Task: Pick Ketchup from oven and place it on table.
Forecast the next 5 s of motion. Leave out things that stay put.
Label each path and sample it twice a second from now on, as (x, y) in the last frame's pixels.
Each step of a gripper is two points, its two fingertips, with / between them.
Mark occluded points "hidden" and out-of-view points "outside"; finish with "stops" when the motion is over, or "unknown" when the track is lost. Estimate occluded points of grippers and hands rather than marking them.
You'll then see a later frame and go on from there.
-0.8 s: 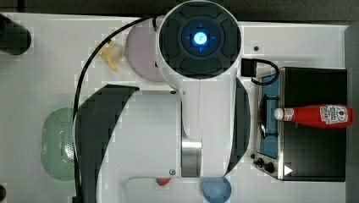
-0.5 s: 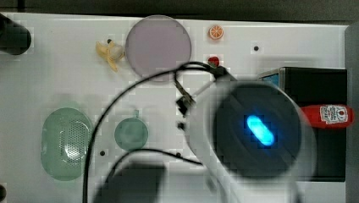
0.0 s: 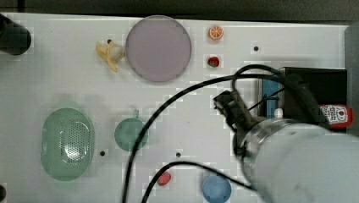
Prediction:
red ketchup bottle: (317, 116) hidden hidden hidden (313, 120) (315, 114) (314, 107) (287, 87) (268, 74) hidden hidden
gripper: (252, 150)/(227, 109) (277, 124)/(263, 89) (325, 122)/(320, 88) (345, 133)/(346, 101) (331, 138)/(331, 110) (329, 132)/(330, 108) (328, 123)/(329, 103) (320, 118)/(318, 96) (267, 78)/(258, 51) (200, 78)/(185, 57) (191, 94)/(176, 76)

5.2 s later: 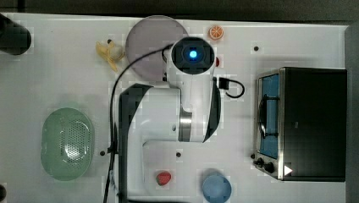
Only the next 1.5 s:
gripper: (191, 106)/(178, 90) (192, 123)/(181, 110) (200, 124)/(187, 106) (191, 116)/(173, 95)

